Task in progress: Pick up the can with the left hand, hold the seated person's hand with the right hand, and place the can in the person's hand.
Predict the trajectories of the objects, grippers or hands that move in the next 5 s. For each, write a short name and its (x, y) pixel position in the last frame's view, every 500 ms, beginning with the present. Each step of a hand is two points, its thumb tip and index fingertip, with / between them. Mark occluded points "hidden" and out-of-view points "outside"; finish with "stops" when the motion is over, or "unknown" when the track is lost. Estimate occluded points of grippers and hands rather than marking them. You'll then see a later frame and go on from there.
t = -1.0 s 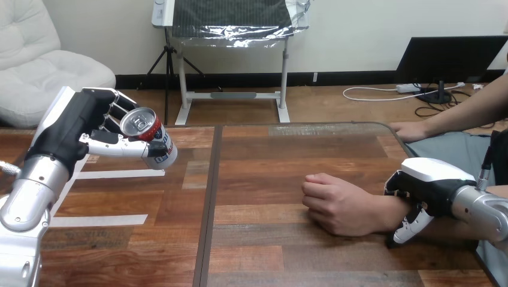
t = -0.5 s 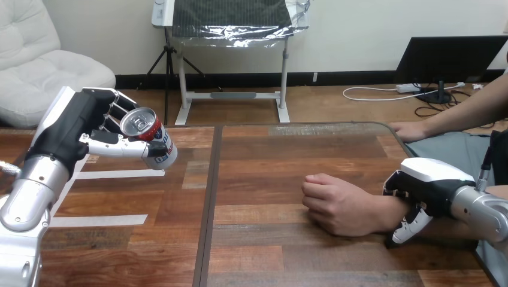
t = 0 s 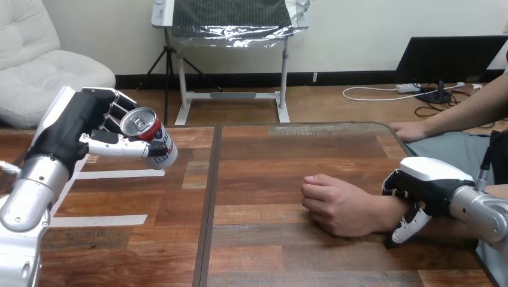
red and white can: (149, 139) (149, 139) (149, 139) (150, 139) (150, 140) (159, 143) (168, 147) (183, 149) (205, 150) (227, 151) (247, 153)
left robot hand: (165, 150)/(149, 119) (166, 150)/(150, 119) (166, 150)/(150, 119) (166, 150)/(150, 119) (167, 151)/(151, 120) (175, 155)/(159, 123) (184, 159)/(167, 126) (198, 159)/(183, 128) (219, 159)/(205, 128) (242, 159)/(226, 130) (262, 160)/(245, 131)
right robot hand: (388, 244)/(387, 204) (389, 244)/(389, 204) (390, 244)/(391, 204) (390, 244)/(391, 203) (391, 243)/(391, 201) (383, 228)/(386, 186) (377, 214)/(380, 173) (371, 211)/(374, 169) (365, 208)/(368, 166) (357, 206)/(359, 164) (349, 203)/(350, 161)
human hand on the left: (305, 178)/(307, 193) (306, 179)/(308, 193) (306, 179)/(309, 193) (307, 178)/(305, 191) (308, 177)/(299, 189) (300, 159)/(280, 179) (292, 143)/(263, 171) (285, 139)/(254, 173) (277, 139)/(247, 179) (269, 139)/(238, 182) (263, 139)/(230, 182)

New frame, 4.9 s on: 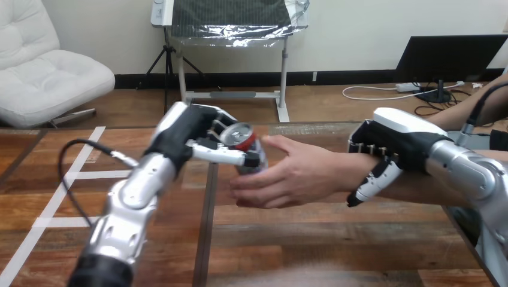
red and white can: (245, 153) (259, 155) (260, 157) (263, 158) (266, 157) (268, 150) (273, 141) (274, 139) (274, 141) stops
left robot hand: (259, 160)/(243, 131) (273, 161)/(256, 132) (275, 163)/(259, 134) (279, 164)/(262, 135) (283, 163)/(266, 134) (290, 154)/(271, 125) (302, 133)/(282, 107) (294, 115)/(279, 97) (270, 111)/(265, 96) (242, 114)/(250, 98) (214, 117)/(235, 100)
right robot hand: (350, 204)/(352, 162) (343, 201)/(344, 160) (340, 201)/(342, 161) (341, 203)/(344, 163) (343, 205)/(345, 164) (338, 203)/(342, 163) (325, 193)/(331, 154) (317, 183)/(322, 148) (318, 173)/(320, 140) (321, 164)/(319, 128) (325, 154)/(319, 116)
human hand on the left: (263, 139)/(230, 184) (262, 138)/(227, 172) (259, 145)/(240, 165) (262, 146)/(243, 166) (264, 145)/(246, 165) (266, 140)/(248, 159) (269, 134)/(250, 152) stops

